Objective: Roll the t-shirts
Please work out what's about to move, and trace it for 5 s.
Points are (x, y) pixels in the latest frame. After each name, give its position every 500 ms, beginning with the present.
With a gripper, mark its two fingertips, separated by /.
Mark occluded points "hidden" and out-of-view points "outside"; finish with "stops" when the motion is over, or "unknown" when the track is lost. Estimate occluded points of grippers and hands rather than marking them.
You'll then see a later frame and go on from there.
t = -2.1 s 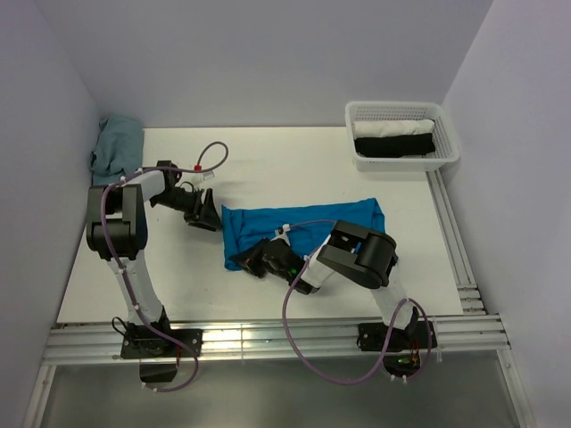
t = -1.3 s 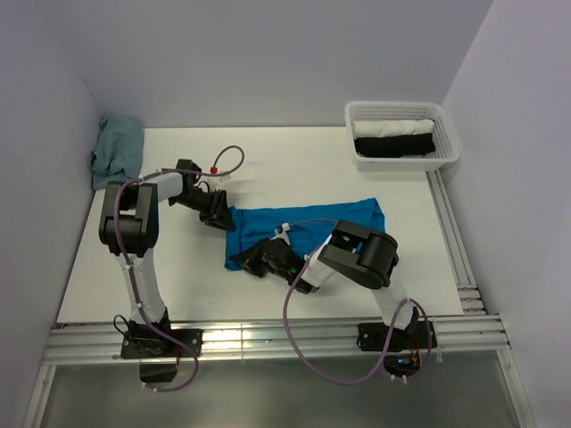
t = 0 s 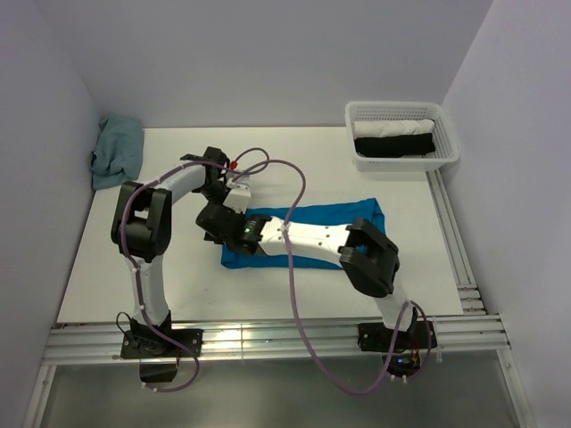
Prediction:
robot's left gripper: (231, 227)/(231, 227) (228, 225)/(228, 225) (228, 225)/(228, 225) (228, 225)/(228, 225) (226, 206)/(237, 209) (221, 208)/(231, 209) (227, 225)/(236, 225) (240, 221)/(240, 221) stops
robot's right gripper: (211, 229)/(226, 231) (219, 230)/(233, 230) (219, 229)/(232, 230) (223, 232)/(231, 232) (226, 232)/(227, 232) (230, 236)/(231, 236) (233, 238)/(233, 238) (235, 237)/(236, 238) (239, 241)/(250, 244) (233, 226)/(244, 228) (229, 233)/(239, 234)

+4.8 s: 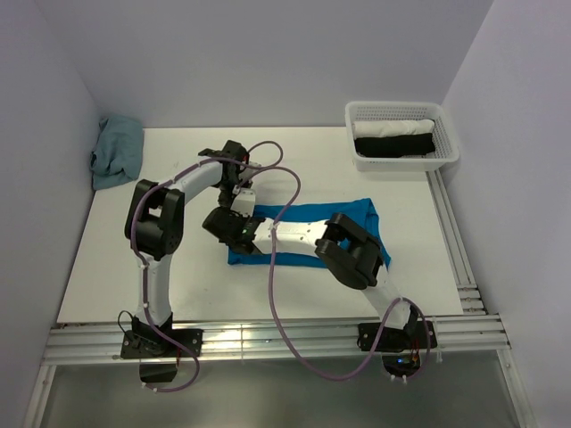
robot's left gripper: (240, 218)/(240, 218) (239, 216)/(243, 218) (242, 196)/(254, 200) (224, 207)/(237, 208) (236, 216)/(246, 216) (243, 215)/(243, 215) (240, 215)/(240, 215) (238, 211)/(238, 211) (238, 212)/(238, 212) (238, 211)/(238, 211) (235, 203)/(249, 206)
robot's right gripper: (228, 232)/(239, 233) (231, 235)/(241, 236) (236, 238)/(238, 238) (240, 238)/(241, 239) (238, 239)/(239, 240) (240, 238)/(246, 242) (233, 260)/(243, 262) (238, 246)/(252, 247) (226, 223)/(240, 224) (228, 227)/(241, 228) (235, 230)/(240, 230)

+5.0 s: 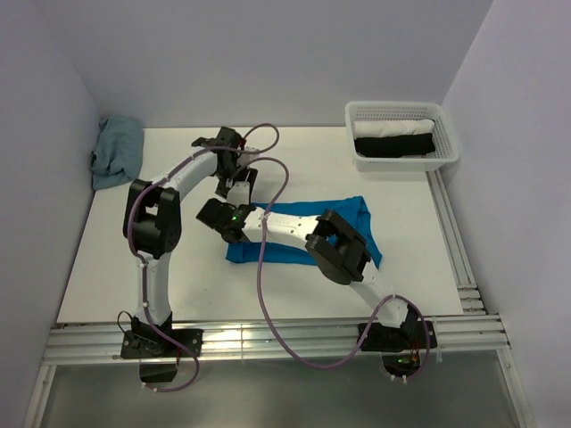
robot's left gripper: (235, 203)/(249, 206) (230, 190)/(243, 192) (233, 215)/(244, 216) (248, 213)/(250, 214) (245, 212)/(245, 212) (246, 213)/(246, 213) (245, 211)/(249, 213) (241, 190)/(256, 193) (225, 204)/(239, 206) (231, 213)/(242, 215) (233, 218)/(238, 219)
robot's right gripper: (235, 230)/(240, 230) (243, 232)/(245, 233) (242, 231)/(244, 232) (243, 231)/(246, 232) (246, 230)/(259, 233) (232, 223)/(243, 224) (234, 233)/(246, 233) (238, 238)/(252, 238) (250, 241)/(253, 241) (235, 239)/(238, 239) (232, 237)/(237, 238)

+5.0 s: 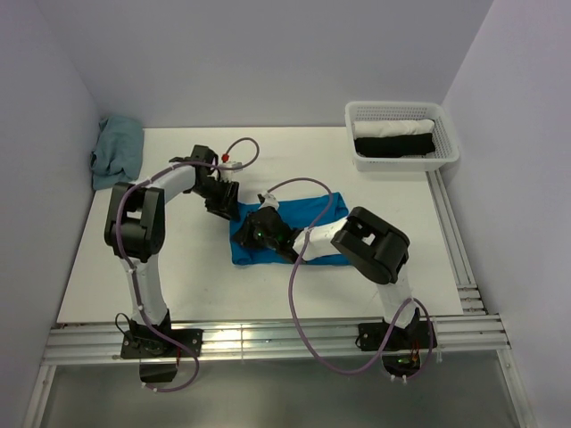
robot's left gripper: (231, 218)/(239, 219) (237, 216)/(237, 216) (237, 216)/(237, 216) (237, 214)/(237, 214) (237, 214)/(238, 214) (234, 201)/(247, 205) (226, 191)/(240, 193) (220, 214)/(230, 213) (227, 213)/(237, 213) (239, 214)/(239, 214) (240, 214)/(240, 214)
robot's right gripper: (233, 238)/(236, 238) (232, 246)/(242, 246) (239, 260)/(253, 260) (219, 226)/(232, 226) (230, 236)/(241, 236) (233, 240)/(247, 239) (237, 242)/(242, 242) (229, 242)/(232, 243) (232, 249)/(234, 250) (236, 248)/(243, 252) (235, 263)/(245, 266)

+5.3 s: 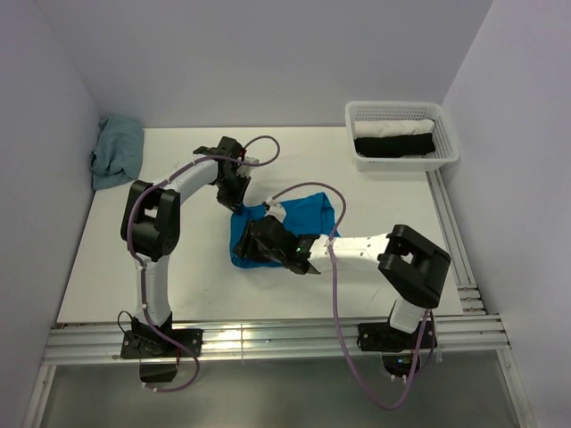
robot's left gripper: (240, 214)/(240, 214) (240, 214)/(240, 214) (240, 214)/(242, 214) (238, 196)/(253, 201) (237, 211)/(251, 216) (244, 213)/(253, 215) (250, 213)/(250, 213) (251, 213)/(251, 213) (251, 214)/(251, 214) (247, 210)/(256, 213) (248, 195)/(262, 201)
robot's right gripper: (234, 249)/(246, 251) (227, 228)/(241, 229) (234, 235)/(245, 235) (246, 241)/(251, 241) (255, 239)/(260, 241) (255, 238)/(262, 241) (251, 230)/(263, 232) (238, 231)/(251, 231) (243, 245)/(256, 243) (251, 249)/(262, 249) (263, 242)/(271, 246)

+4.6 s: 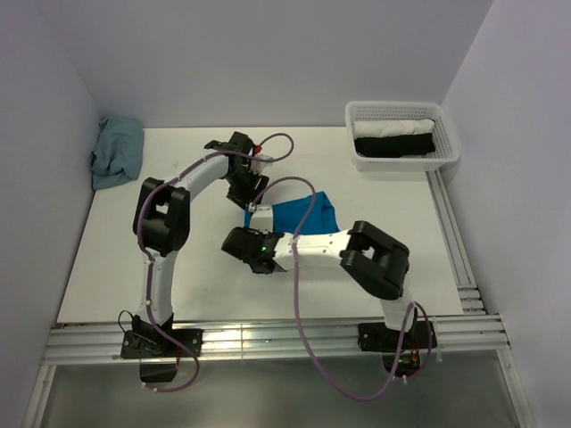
robot's left gripper: (246, 209)/(258, 213) (248, 196)/(262, 201) (253, 214)/(268, 218) (264, 217)/(265, 218) (260, 217)/(262, 217) (260, 217)/(262, 217) (256, 215)/(265, 219) (252, 203)/(269, 209) (248, 210)/(263, 213) (252, 213)/(262, 214) (255, 214)/(257, 215)
robot's right gripper: (253, 250)/(264, 249) (264, 241)/(271, 245) (263, 237)/(266, 243) (263, 241)/(268, 248) (258, 243)/(273, 248) (249, 235)/(264, 236) (254, 237)/(268, 238) (259, 241)/(273, 243) (264, 242)/(270, 244) (255, 245)/(258, 248) (257, 246)/(266, 250)

